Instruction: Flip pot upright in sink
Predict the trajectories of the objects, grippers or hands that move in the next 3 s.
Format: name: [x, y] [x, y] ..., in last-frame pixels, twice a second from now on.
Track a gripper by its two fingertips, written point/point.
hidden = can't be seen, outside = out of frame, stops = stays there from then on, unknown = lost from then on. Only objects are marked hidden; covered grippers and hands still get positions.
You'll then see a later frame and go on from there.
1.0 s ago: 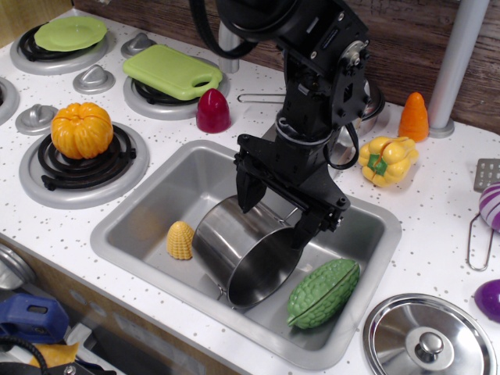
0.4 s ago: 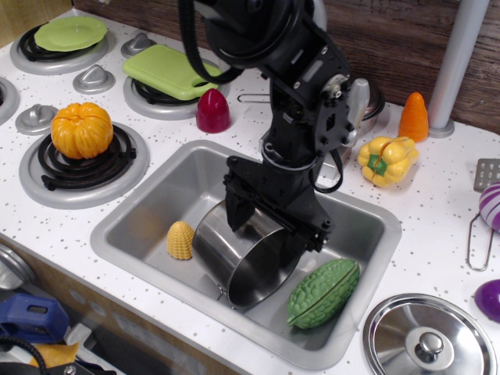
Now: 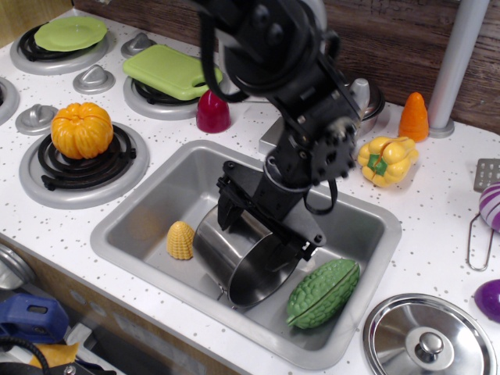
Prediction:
stainless steel pot: [245, 252] [250, 246] [255, 240] [256, 231] [264, 230] [251, 228] [249, 229]
black robot gripper: [223, 229]/[270, 269] [211, 220]/[252, 262] [199, 211]/[234, 255] [201, 221]/[216, 240] [212, 211]/[220, 221] [212, 190]/[217, 196] [213, 173]/[217, 182]

